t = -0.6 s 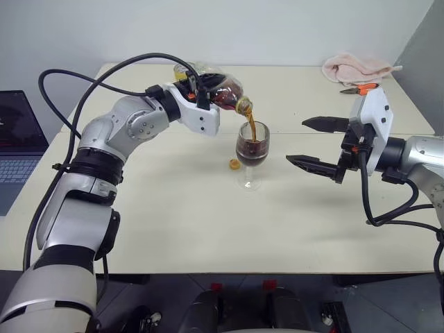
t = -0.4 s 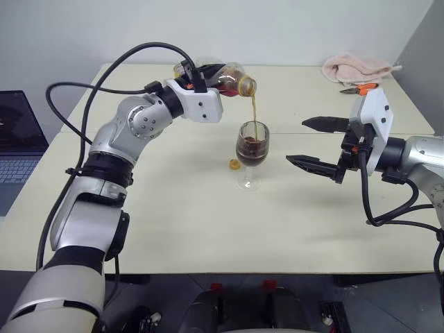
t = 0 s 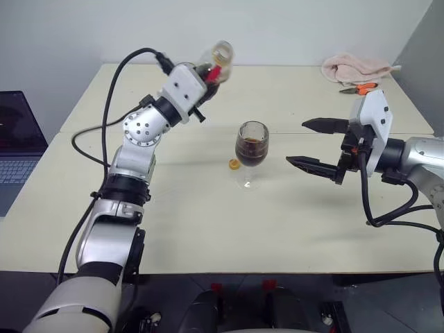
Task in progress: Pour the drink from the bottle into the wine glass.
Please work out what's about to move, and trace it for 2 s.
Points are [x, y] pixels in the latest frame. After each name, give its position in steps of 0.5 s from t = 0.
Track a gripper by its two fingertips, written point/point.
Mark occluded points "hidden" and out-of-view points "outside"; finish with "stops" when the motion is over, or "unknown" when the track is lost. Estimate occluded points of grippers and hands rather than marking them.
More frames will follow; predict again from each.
clear plastic bottle of dark drink: [211, 71] [146, 133] [147, 136] [148, 139] [148, 142]
left gripper: [203, 65]/[219, 81] [136, 136]/[161, 138] [125, 138]/[154, 143] [115, 140]/[146, 147] [111, 134]/[145, 144]

